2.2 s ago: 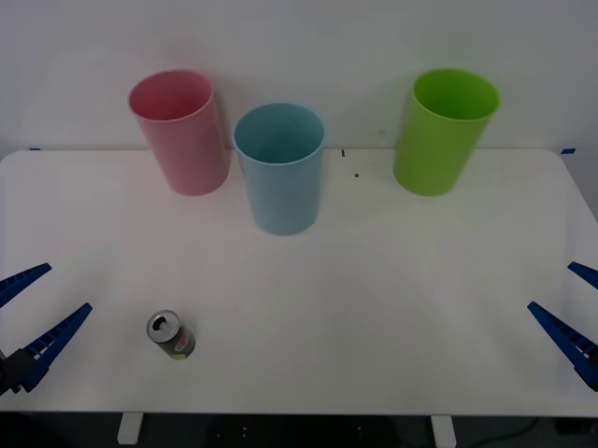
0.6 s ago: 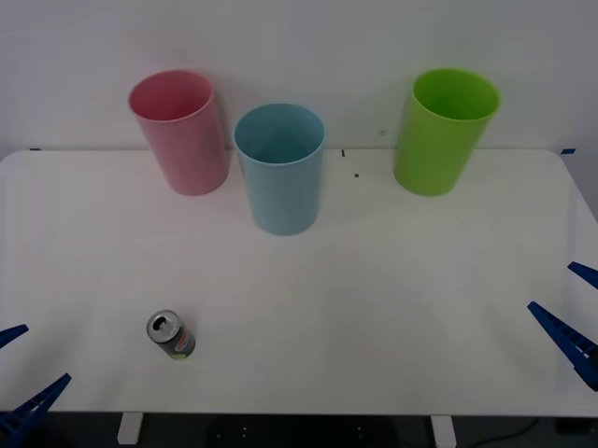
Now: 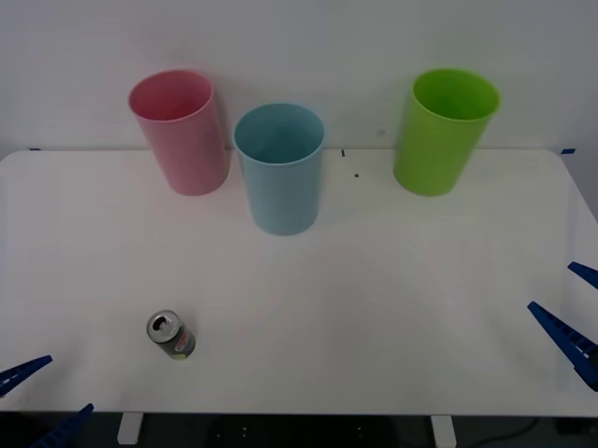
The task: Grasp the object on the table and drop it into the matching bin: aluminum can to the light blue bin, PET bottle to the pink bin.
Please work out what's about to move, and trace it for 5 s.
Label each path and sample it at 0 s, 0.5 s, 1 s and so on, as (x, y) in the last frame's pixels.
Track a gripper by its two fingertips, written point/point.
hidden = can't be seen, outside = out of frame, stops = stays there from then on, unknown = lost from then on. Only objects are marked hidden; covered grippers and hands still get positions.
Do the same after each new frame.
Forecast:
black aluminum soda can: (171, 335) (171, 335) (171, 335) (171, 335) (171, 335) (171, 335) (171, 335) (170, 329) (168, 320) (166, 311) (154, 278)
robot's left gripper: (87, 407)/(49, 362) (111, 397)/(70, 357) (135, 382)/(94, 346) (162, 364)/(124, 329) (185, 357)/(148, 321) (204, 349)/(166, 314) (209, 346)/(172, 311) (196, 333)/(184, 322) (190, 324)/(188, 321) (184, 302)/(182, 300) (173, 270)/(169, 268)

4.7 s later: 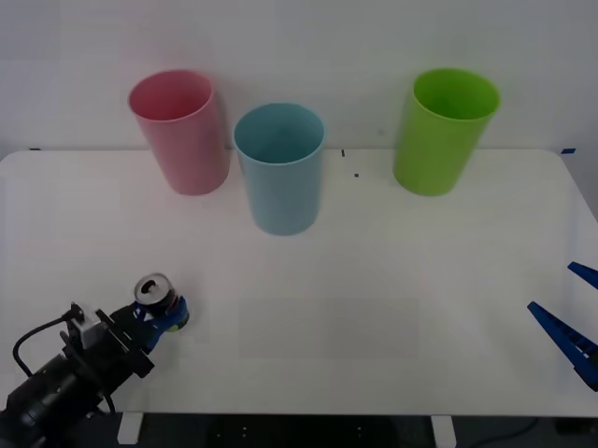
black aluminum soda can: (162, 302) (151, 264) (145, 207) (138, 147) (171, 100) (215, 74) (239, 76) (264, 78) hidden hidden hidden
robot's left gripper: (181, 293)/(178, 290) (172, 255)/(169, 252) (168, 197)/(165, 195) (149, 138)/(146, 136) (189, 85)/(185, 84) (239, 59)/(236, 58) (270, 60)/(267, 60) (289, 67)/(286, 66) (289, 72)/(286, 71) (300, 74)/(264, 65) (292, 70)/(246, 61)

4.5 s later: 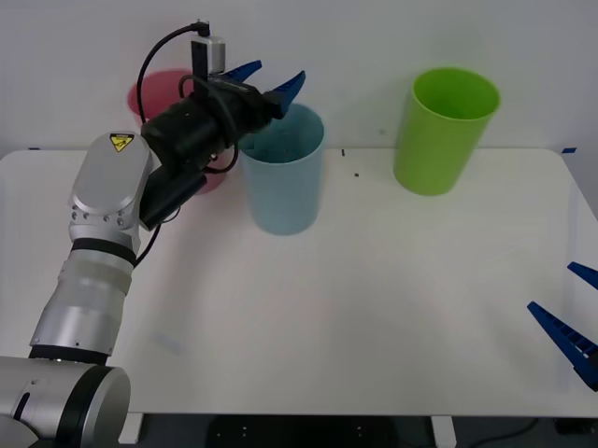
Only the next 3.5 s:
robot's left gripper: (300, 74)/(262, 65) (290, 70)/(245, 61) (259, 84)/(217, 75) (221, 117)/(178, 104) (178, 174)/(133, 148) (144, 225)/(98, 189) (109, 265)/(64, 224) (96, 283)/(51, 243)

